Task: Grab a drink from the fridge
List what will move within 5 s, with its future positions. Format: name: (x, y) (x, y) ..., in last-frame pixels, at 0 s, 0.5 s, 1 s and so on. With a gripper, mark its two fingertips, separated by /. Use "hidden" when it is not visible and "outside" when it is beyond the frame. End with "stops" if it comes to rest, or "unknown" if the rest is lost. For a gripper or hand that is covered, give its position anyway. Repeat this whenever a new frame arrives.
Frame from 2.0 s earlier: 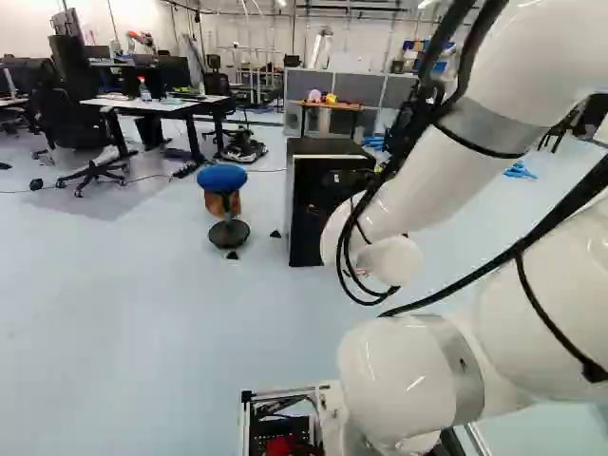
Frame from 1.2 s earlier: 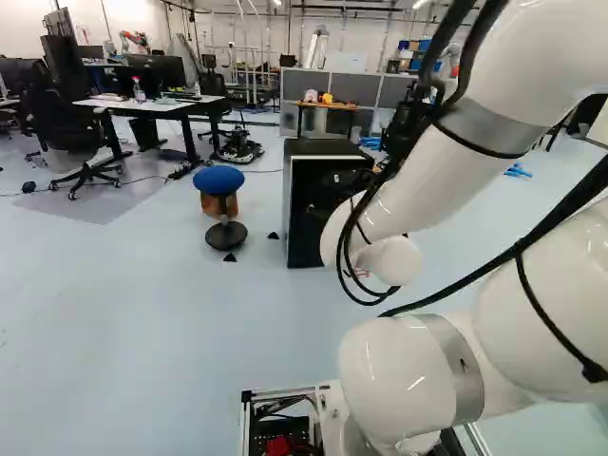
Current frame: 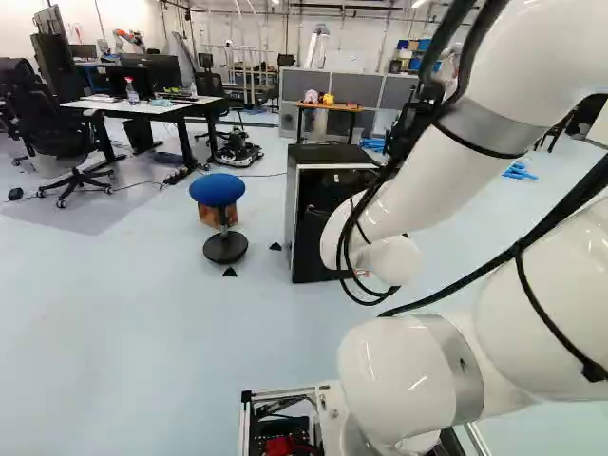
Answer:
black mini fridge door: (335, 225) (342, 234) (350, 242) (364, 252) (370, 256) stops
robot's right gripper: (311, 206)/(352, 206) (311, 206)/(352, 206) (311, 206)/(352, 206) (311, 206)/(352, 206) (311, 206)/(352, 206) (312, 205)/(353, 205) (319, 204)/(359, 209) (325, 200)/(364, 210) stops

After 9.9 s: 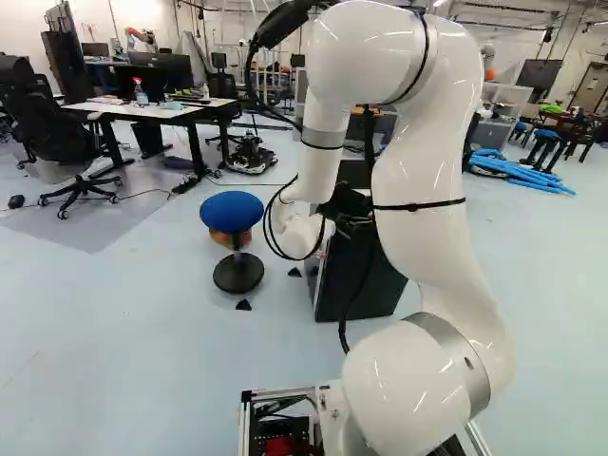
black mini fridge door: (371, 256) (373, 261) (375, 264) (376, 266) (378, 269) (382, 275) (390, 284) (401, 291) (414, 295) (427, 298) (440, 298)
robot's right gripper: (337, 199)/(370, 214) (341, 200)/(374, 217) (344, 202)/(377, 219) (349, 205)/(382, 223) (355, 210)/(389, 229) (362, 216)/(398, 237) (373, 226)/(411, 248) (386, 237)/(427, 262) (406, 246)/(448, 276) (429, 256)/(471, 294) (449, 259)/(483, 302)

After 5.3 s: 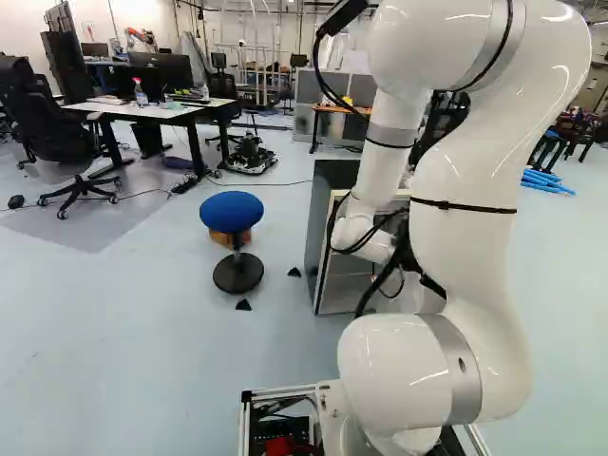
black mini fridge door: (448, 297) (457, 295) (465, 292) (472, 288) (477, 284) (480, 281) stops
robot's right gripper: (459, 259)/(487, 303) (474, 260)/(492, 304) (494, 262)/(502, 305) (510, 260)/(512, 302) (517, 255)/(518, 295) (521, 250)/(522, 289) (517, 245)/(521, 283) (506, 239)/(522, 277) (489, 234)/(517, 270) (474, 229)/(510, 262) (455, 226)/(497, 255)

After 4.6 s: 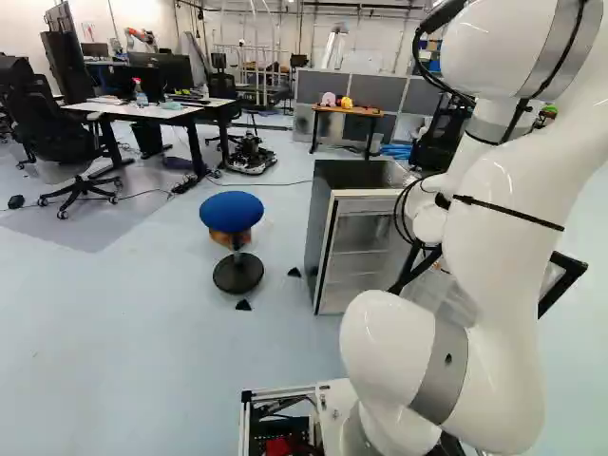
robot's right gripper: (470, 228)/(508, 260) (451, 226)/(494, 253) (430, 226)/(476, 248) (410, 230)/(456, 246) (390, 228)/(435, 237) (387, 230)/(431, 238) (391, 229)/(435, 239) (400, 227)/(445, 240) (413, 226)/(457, 243) (420, 226)/(463, 245) (424, 226)/(466, 245)

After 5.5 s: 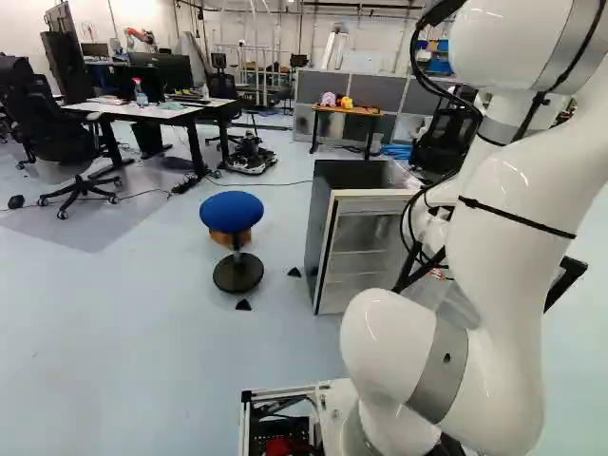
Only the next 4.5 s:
robot's right gripper: (429, 225)/(472, 245) (431, 224)/(474, 242) (429, 223)/(472, 240) (430, 227)/(472, 245) (425, 231)/(465, 248) (425, 231)/(464, 247) (428, 232)/(460, 246) (431, 233)/(457, 244) stops

